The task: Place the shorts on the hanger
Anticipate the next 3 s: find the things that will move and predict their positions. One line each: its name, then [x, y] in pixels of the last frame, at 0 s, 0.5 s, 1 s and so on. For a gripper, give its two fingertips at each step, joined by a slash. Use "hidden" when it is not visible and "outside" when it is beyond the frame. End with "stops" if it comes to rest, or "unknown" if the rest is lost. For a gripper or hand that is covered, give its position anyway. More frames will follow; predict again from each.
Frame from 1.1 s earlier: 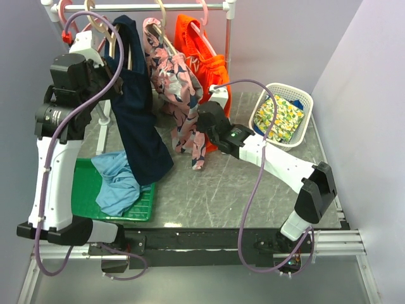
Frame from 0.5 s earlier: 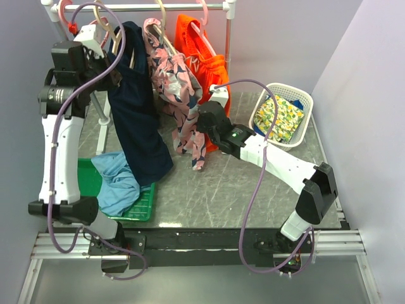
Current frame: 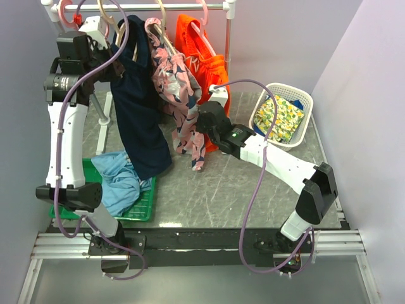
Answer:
navy blue shorts: [139, 101] [142, 100] [150, 97] [153, 99] stops
beige hanger: [124, 37] [132, 35] [143, 34] stops
pink patterned shorts: [178, 91] [179, 92] [182, 93] [182, 96] [180, 99] stops
robot's left gripper: [122, 69]/[124, 69] [129, 68]/[131, 68] [147, 68]/[149, 68] [147, 68]/[154, 66] [142, 76]/[160, 70] [123, 108]/[144, 103] [175, 178]/[195, 181]
robot's right gripper: [201, 119]/[201, 119] [199, 120]/[199, 120] [198, 121]/[198, 121] [197, 120]/[198, 120] [188, 130]/[196, 130] [191, 139]/[212, 137] [222, 156]/[243, 156]

